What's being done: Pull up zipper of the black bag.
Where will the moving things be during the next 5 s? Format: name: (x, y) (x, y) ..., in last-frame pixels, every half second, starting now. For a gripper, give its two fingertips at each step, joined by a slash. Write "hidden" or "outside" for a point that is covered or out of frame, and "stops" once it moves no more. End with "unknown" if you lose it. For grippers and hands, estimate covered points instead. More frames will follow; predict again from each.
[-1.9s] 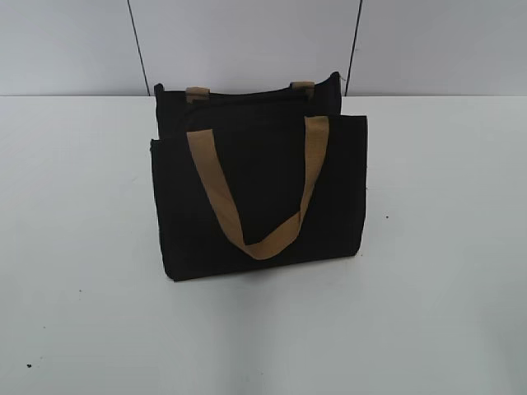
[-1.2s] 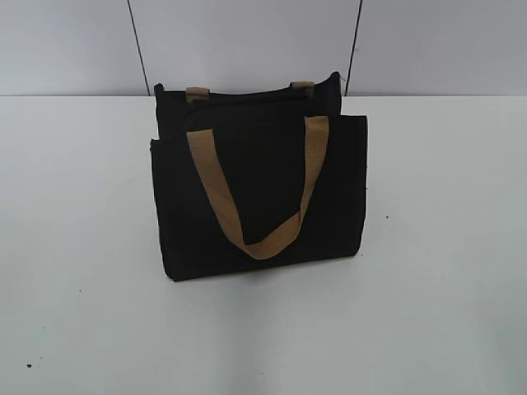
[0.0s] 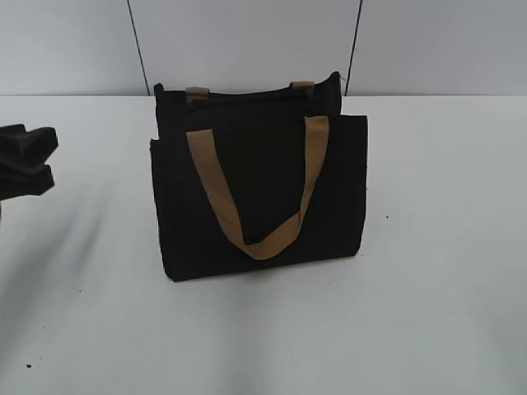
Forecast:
metal zipper pull with ring: hidden hidden hidden hidden hidden (154, 100) (174, 105) (175, 100) stops
robot's left gripper: (22, 133)/(49, 136) (133, 198)/(151, 206) (165, 191)/(181, 200) (179, 194)/(184, 197) (147, 150)/(149, 152) (112, 90)/(115, 92) (122, 66)/(125, 68) (120, 57)/(123, 59) (119, 61)/(122, 63) stops
robot's right gripper: outside outside outside outside outside outside outside (499, 284)/outside (377, 151)/(416, 128) (228, 112)/(268, 81) (190, 124)/(231, 93)

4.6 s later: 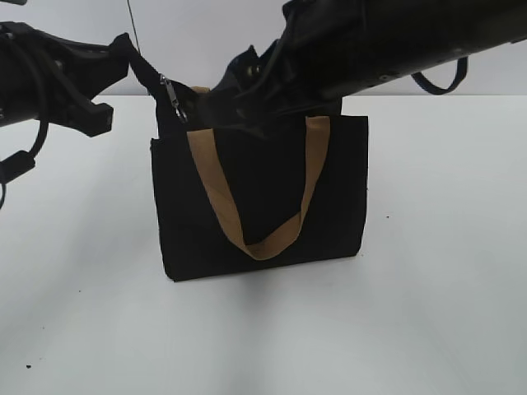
metal zipper pull with ring: (175, 100) (174, 100) (174, 100) (174, 100) (174, 100) (178, 98) (183, 97) (188, 96) (199, 104) (255, 98) (302, 96)
robot's left gripper: (119, 62)/(122, 63) (119, 62)/(122, 63) (119, 62)/(122, 63) (119, 62)/(122, 63) (119, 62)/(122, 63) (119, 63)/(121, 64) (116, 71)/(119, 72) (99, 113)/(101, 114) (72, 145)/(75, 146) (56, 147)/(58, 148) (60, 142)/(63, 143)
robot's right gripper: (209, 113)/(250, 81) (187, 128)/(223, 101) (184, 117)/(202, 104) (180, 124)/(197, 112) (175, 130)/(192, 118) (179, 117)/(186, 113) (183, 117)/(183, 117) (212, 103)/(212, 103) (223, 106)/(223, 106) (270, 99)/(270, 99) (348, 89)/(348, 89)

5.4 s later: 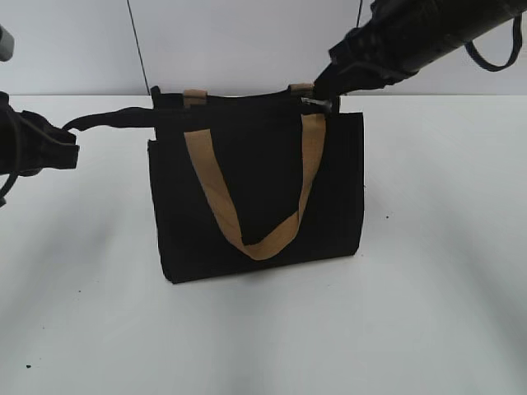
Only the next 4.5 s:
robot's left gripper: (64, 142)/(72, 144) (12, 168)/(63, 173) outside outside stops
robot's right gripper: (314, 92)/(321, 91) (302, 118)/(339, 112) (380, 168)/(419, 154) (516, 322)/outside outside stops

